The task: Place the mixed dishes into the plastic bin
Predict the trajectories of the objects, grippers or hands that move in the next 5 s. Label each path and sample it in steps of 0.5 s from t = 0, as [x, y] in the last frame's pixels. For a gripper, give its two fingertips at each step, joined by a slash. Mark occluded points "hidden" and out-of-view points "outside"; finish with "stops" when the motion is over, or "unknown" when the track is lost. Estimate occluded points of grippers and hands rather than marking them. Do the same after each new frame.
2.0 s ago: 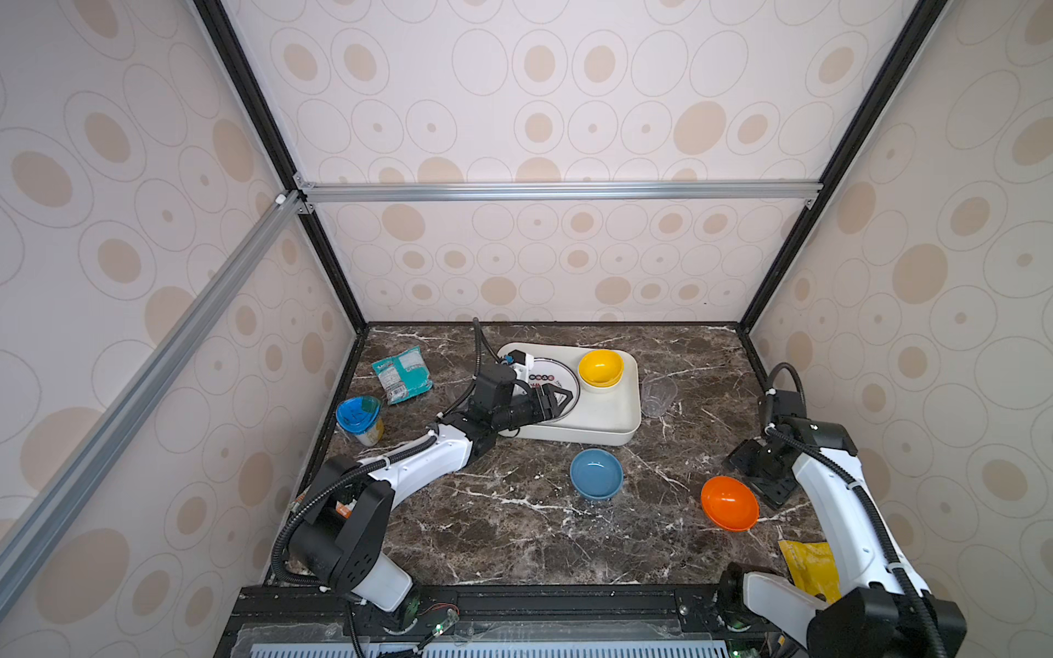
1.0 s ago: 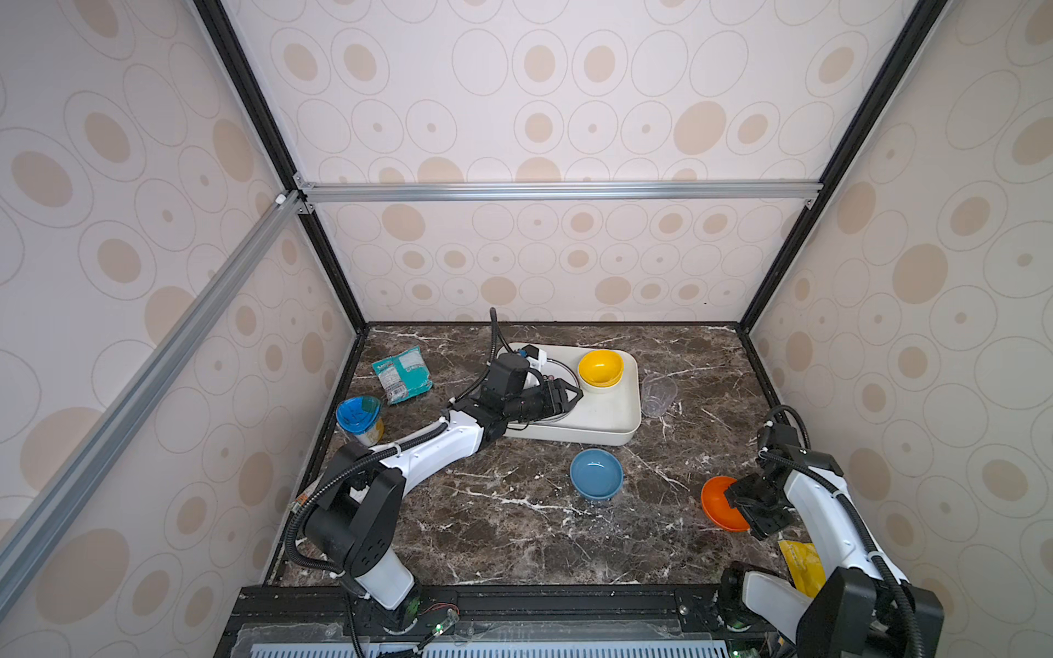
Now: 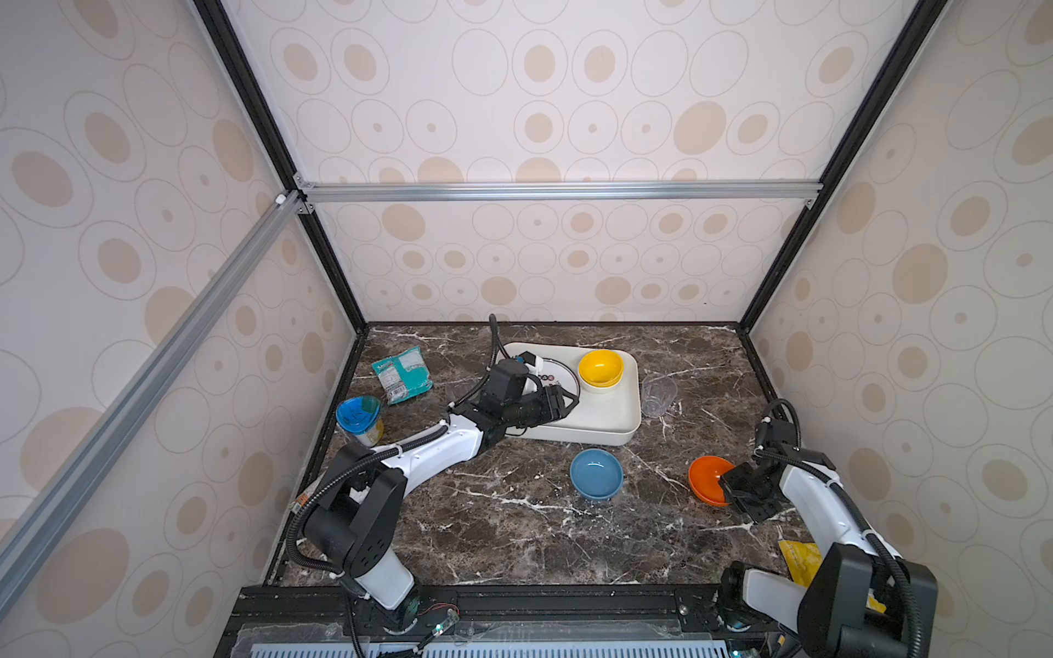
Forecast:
orange bowl: [716, 480] [712, 474] [695, 435] [659, 381] [623, 346] [608, 348] [604, 356] stops
robot's left gripper: [559, 407]/[578, 401] [558, 406]/[577, 400] [557, 406]/[576, 400] [549, 402]/[570, 395] [541, 398]/[561, 391] [534, 399]/[555, 392] stops
robot's right gripper: [729, 504]/[731, 506] [729, 495]/[731, 497] [716, 449]/[717, 451] [676, 394]/[677, 396] [638, 356]/[639, 357] [624, 361]/[625, 362] [621, 369]/[622, 370] [618, 374]/[620, 375] [613, 372]/[621, 376] [617, 373]/[621, 375] [622, 370]/[629, 373]

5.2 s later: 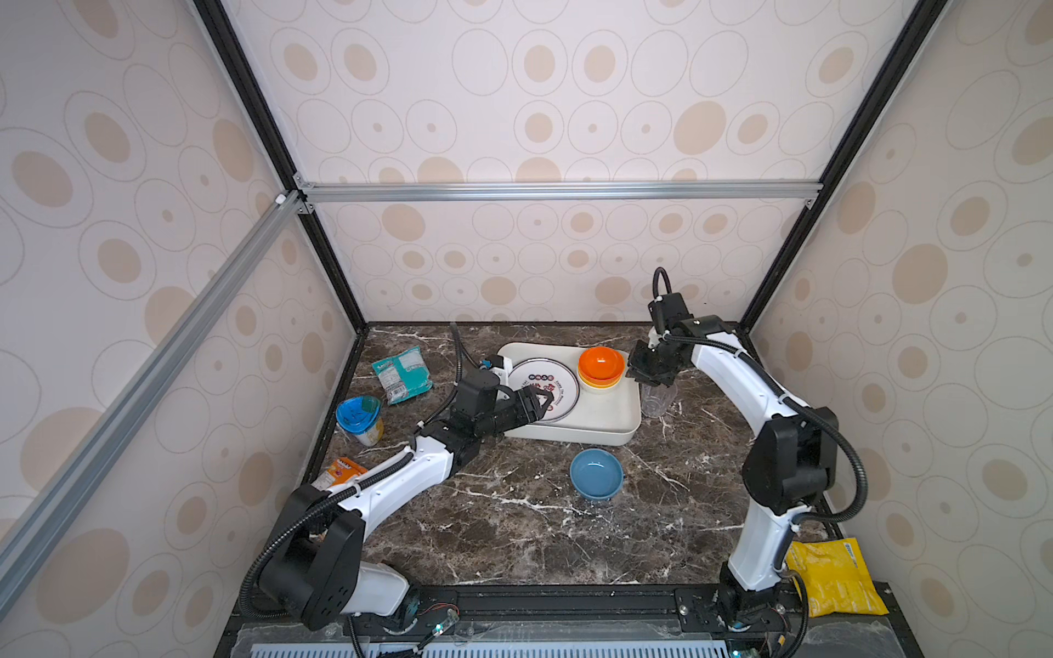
blue bowl: [596, 474] [596, 474] [596, 474] [596, 474] [596, 474] [598, 474] [602, 472] [603, 439] [605, 398] [608, 370] [604, 355]
robot's left gripper: [532, 404]/[551, 396] [540, 416]/[560, 409] [551, 442]/[572, 440] [549, 453]/[571, 452] [548, 453]/[570, 452] [547, 453]/[570, 452] [545, 448]/[567, 447] [540, 436]/[563, 434] [534, 411]/[557, 407] [534, 402]/[557, 397] [533, 398]/[556, 392]
robot's right gripper: [627, 375]/[635, 379] [631, 414]/[643, 420] [623, 468]/[635, 472] [617, 474]/[628, 478] [614, 472]/[622, 474] [616, 475]/[620, 475] [624, 477]/[626, 477] [627, 443]/[628, 443] [627, 400]/[629, 400] [631, 375]/[633, 375] [624, 357]/[626, 358]

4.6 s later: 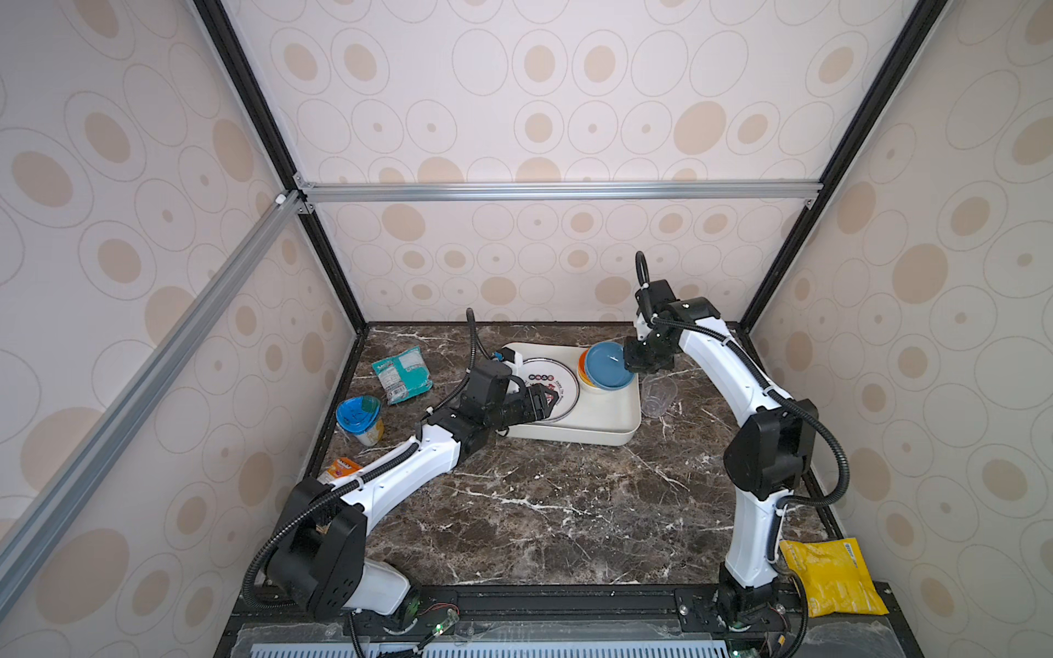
robot's left gripper: [533, 401]/[556, 395] [533, 398]/[556, 392] [532, 397]/[554, 391] [532, 398]/[554, 391] [532, 398]/[554, 392] [532, 400]/[553, 393] [532, 400]/[554, 393] [537, 383]/[563, 377] [560, 390]/[593, 387] [579, 392]/[614, 393] [578, 393]/[613, 394]
robot's right gripper: [631, 370]/[633, 370] [623, 357]/[624, 357] [622, 359]/[623, 359] [626, 361]/[628, 361] [626, 362]/[627, 362] [620, 361]/[626, 362] [622, 355]/[633, 357] [649, 361]/[663, 365] [684, 395]/[698, 402] [672, 395]/[685, 403] [670, 389]/[682, 397]

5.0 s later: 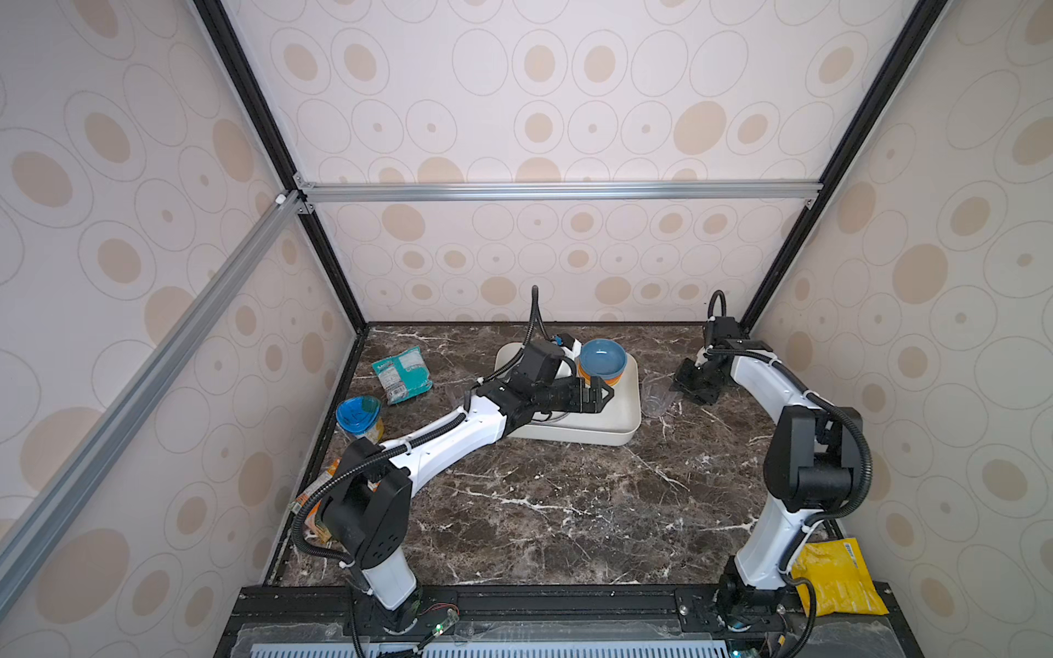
clear plastic cup: [658, 396] [658, 396] [656, 393] [660, 393] [654, 380] [636, 375] [614, 386] [605, 401] [605, 407] stops
robot's left gripper: [578, 393]/[613, 394] [578, 393]/[613, 394] [578, 393]/[613, 394] [577, 394]/[612, 396] [565, 399]/[600, 399] [553, 397]/[588, 397] [543, 399]/[577, 397] stops
robot's right gripper: [670, 389]/[682, 397] [668, 393]/[676, 398] [671, 397]/[673, 398] [678, 397]/[680, 398] [676, 385]/[678, 385] [656, 371]/[658, 372] [630, 389]/[632, 389] [622, 401]/[624, 401] [622, 404]/[623, 404] [618, 409]/[624, 410] [618, 400]/[628, 400]

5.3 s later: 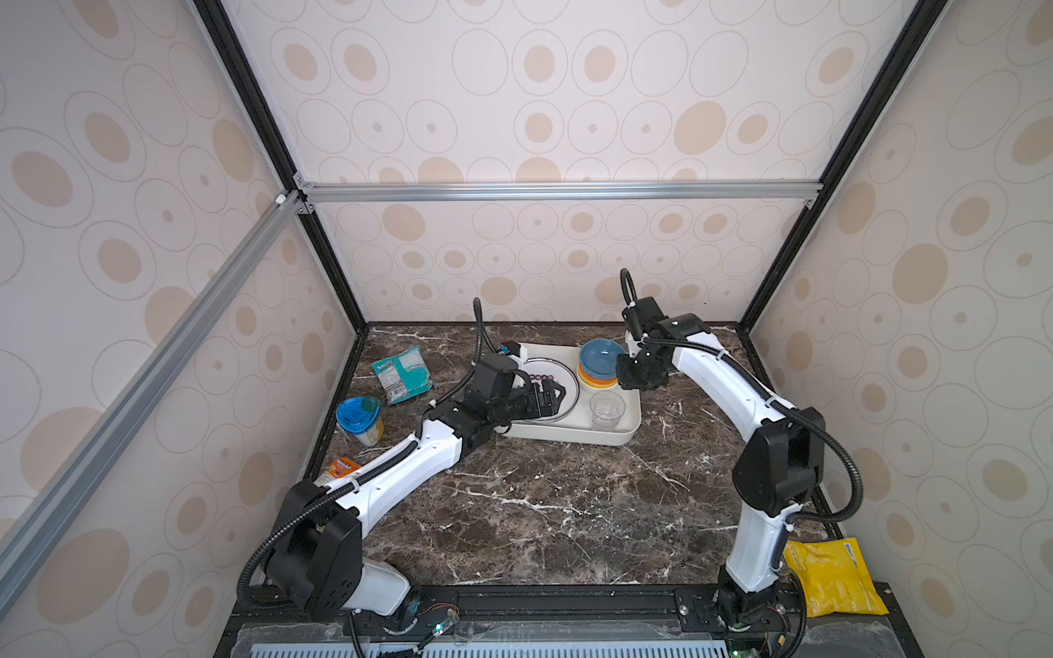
clear plastic cup: hidden hidden [471, 424] [471, 424] [471, 424] [469, 424] [467, 423] [469, 415] [480, 400] [519, 395] [541, 396]
robot's left gripper: [529, 395]/[562, 390] [495, 399]/[526, 392] [446, 418]/[474, 406] [436, 426]/[457, 415] [440, 427]/[456, 419] [445, 424]/[455, 419] [447, 425]/[450, 424] [447, 423]/[449, 422] [460, 400]/[462, 400] [501, 395]/[503, 394] [522, 395]/[524, 395]
robot's right gripper: [622, 386]/[633, 386] [602, 395]/[614, 396] [587, 408]/[598, 407] [582, 409]/[592, 409] [581, 409]/[591, 409] [581, 410]/[591, 409] [581, 410]/[591, 409] [574, 408]/[585, 407] [565, 401]/[578, 400] [563, 388]/[579, 388] [545, 386]/[562, 384]

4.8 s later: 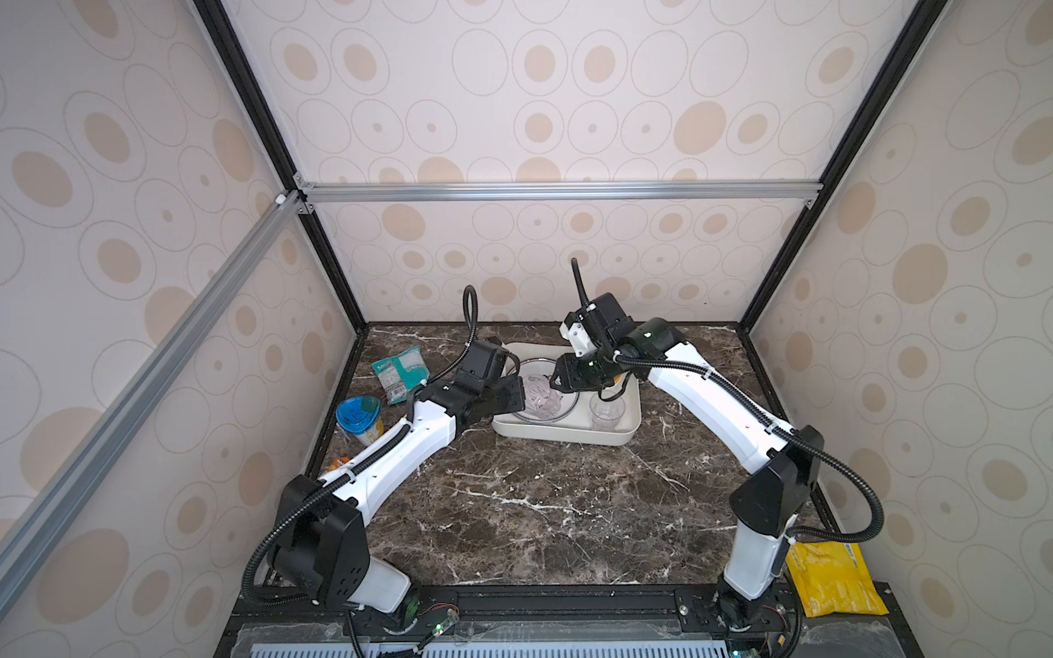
clear plastic cup: [540, 396] [544, 395] [545, 392] [543, 389] [553, 388] [587, 385] [609, 388] [609, 389] [607, 397] stops
robot's left gripper: [518, 395]/[521, 394] [524, 394]/[526, 394] [525, 392]/[528, 392] [527, 387]/[532, 386] [527, 373]/[544, 368] [524, 374]/[544, 369] [519, 381]/[540, 376] [517, 383]/[538, 377] [515, 385]/[536, 379] stops
robot's right gripper: [551, 385]/[568, 384] [546, 387]/[561, 386] [552, 390]/[559, 389] [557, 388]/[561, 388] [569, 393]/[570, 392] [610, 382]/[611, 382] [631, 387]/[633, 387] [632, 388]/[633, 388] [628, 394]/[630, 394] stops

